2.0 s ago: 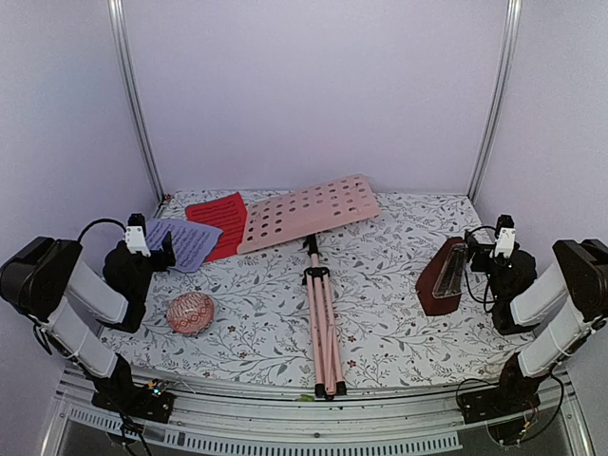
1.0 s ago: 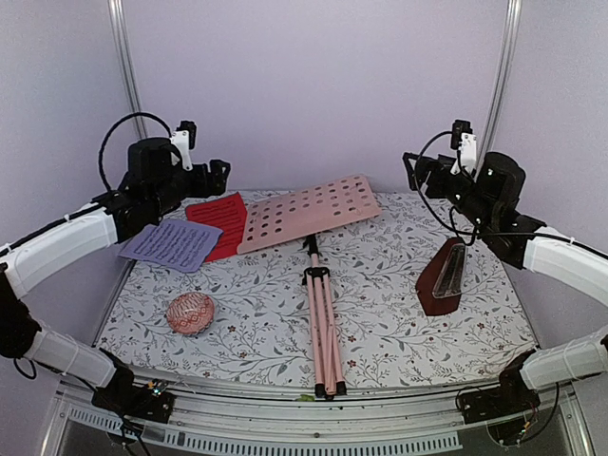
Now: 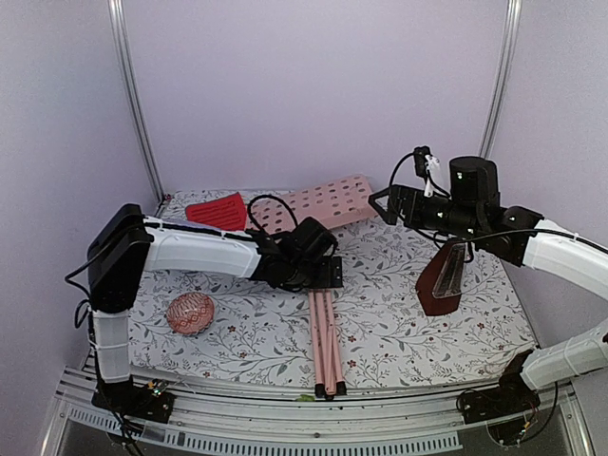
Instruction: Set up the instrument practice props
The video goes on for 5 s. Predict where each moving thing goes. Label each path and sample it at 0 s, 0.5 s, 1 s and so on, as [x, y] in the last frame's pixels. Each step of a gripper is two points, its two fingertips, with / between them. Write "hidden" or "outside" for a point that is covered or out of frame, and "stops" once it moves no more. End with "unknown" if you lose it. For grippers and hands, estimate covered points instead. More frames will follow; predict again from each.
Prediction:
pink music stand: [313, 256] [313, 256] [307, 255] [316, 157] [326, 146] [330, 144] [329, 143] [321, 150] [309, 143] [312, 133] [311, 127]
robot's left gripper: [303, 277]/[340, 275] [308, 291]/[330, 291] [290, 284]/[308, 285] [304, 205]/[318, 204] [322, 187]/[325, 187] [330, 188]/[331, 188] [330, 189]/[331, 190] [295, 177]/[307, 186] [274, 197]/[294, 207] [279, 221]/[300, 229] [305, 207]/[330, 218]
robot's right gripper: [370, 200]/[400, 205] [371, 199]/[402, 204] [373, 190]/[399, 195] [373, 180]/[390, 188] [348, 150]/[355, 155] [339, 127]/[342, 131] [331, 129]/[333, 132] [319, 153]/[324, 152] [313, 137]/[318, 135] [311, 112]/[317, 111] [311, 99]/[316, 99]

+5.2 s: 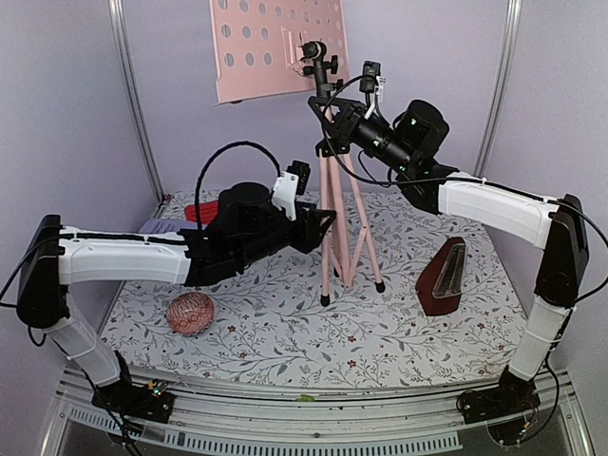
pink music stand: [310, 126] [302, 129] [295, 140] [290, 141] [290, 142] [294, 142] [298, 141] stops
robot's left gripper: [316, 207]/[333, 214] [300, 223]/[304, 225] [290, 239]/[294, 240] [291, 242]/[294, 244] [288, 247]/[291, 249] [285, 253]/[288, 256] [285, 261]/[287, 264] [283, 261]/[286, 264] [283, 261]/[286, 264] [283, 261]/[287, 264] [265, 255]/[281, 267]
robot's right gripper: [310, 98]/[315, 98] [305, 116]/[310, 115] [300, 138]/[305, 135] [298, 141]/[302, 138] [297, 137]/[302, 133] [301, 140]/[306, 136] [320, 123]/[330, 113] [352, 104]/[373, 85] [349, 154]/[371, 128] [355, 198]/[372, 180] [353, 266]/[368, 252]

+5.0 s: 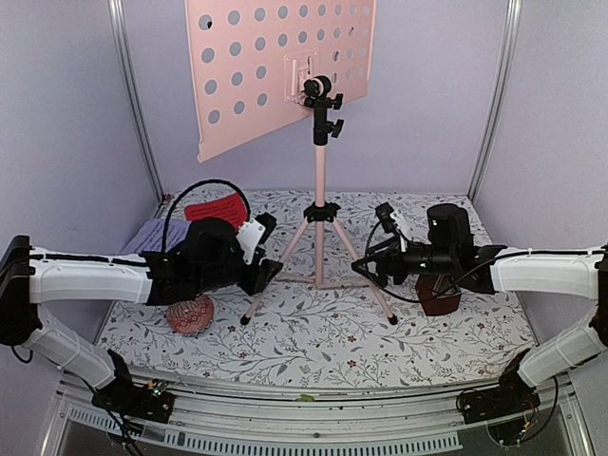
robot's left gripper: [264, 253]/[281, 266] [270, 288]/[284, 292] [261, 307]/[274, 309] [250, 282]/[262, 283] [248, 269]/[261, 270] [269, 227]/[290, 228] [283, 164]/[310, 166] [306, 145]/[314, 146] [306, 149]/[311, 151] [319, 161]/[322, 165] [318, 162]/[322, 166]
robot's right gripper: [352, 267]/[367, 254] [351, 281]/[367, 269] [355, 299]/[371, 288] [345, 313]/[361, 303] [325, 314]/[342, 303] [339, 286]/[359, 273] [349, 257]/[376, 244] [356, 242]/[384, 230] [353, 232]/[378, 209] [326, 231]/[344, 199] [314, 223]/[323, 202]

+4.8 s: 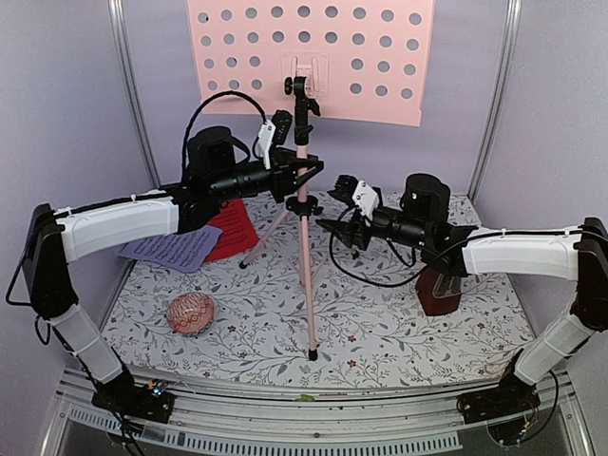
robot's right gripper: [317, 222]/[329, 196] [314, 216]/[319, 204] [316, 208]/[318, 206] [315, 209]/[316, 210] [317, 201]/[323, 212] [332, 190]/[346, 188] [331, 218]/[345, 190] [320, 221]/[327, 192] [312, 216]/[313, 206] [311, 213]/[312, 209] [319, 213]/[320, 211]

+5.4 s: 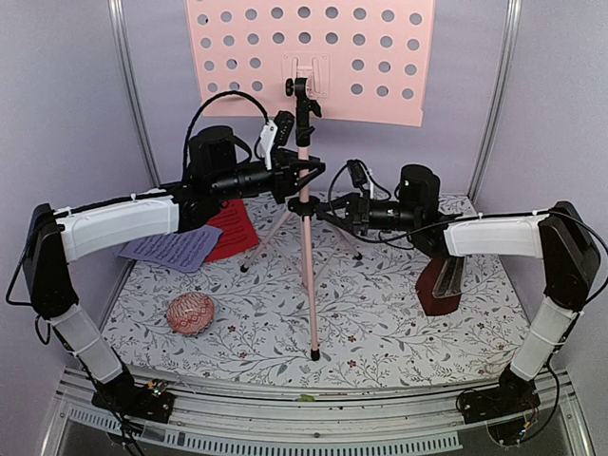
robot's right gripper: [317, 211]/[318, 213] [327, 188]/[330, 199] [344, 199]/[358, 187] [336, 217]/[352, 183] [322, 218]/[329, 188] [314, 218]/[316, 201] [313, 212]/[314, 207] [316, 210]/[318, 206] [319, 209]/[321, 209] [320, 207]/[321, 210] [336, 172]/[347, 174]

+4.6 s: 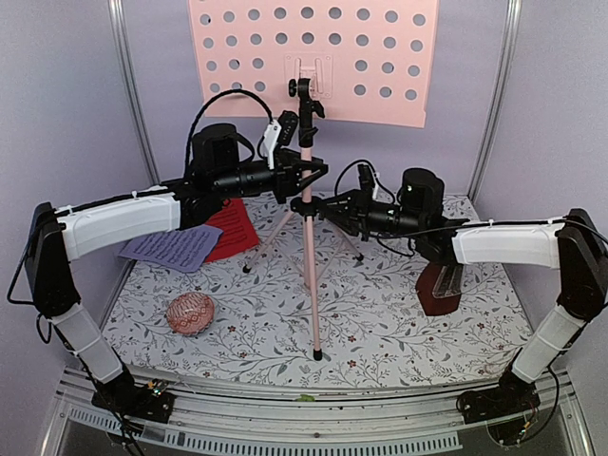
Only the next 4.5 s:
robot's right gripper: [321, 204]/[323, 209] [336, 174]/[348, 173] [336, 208]/[351, 180] [328, 216]/[336, 188] [318, 217]/[321, 202] [317, 213]/[318, 208] [318, 216]/[319, 211] [319, 211]/[320, 211] [320, 207]/[320, 211] [329, 184]/[332, 196]

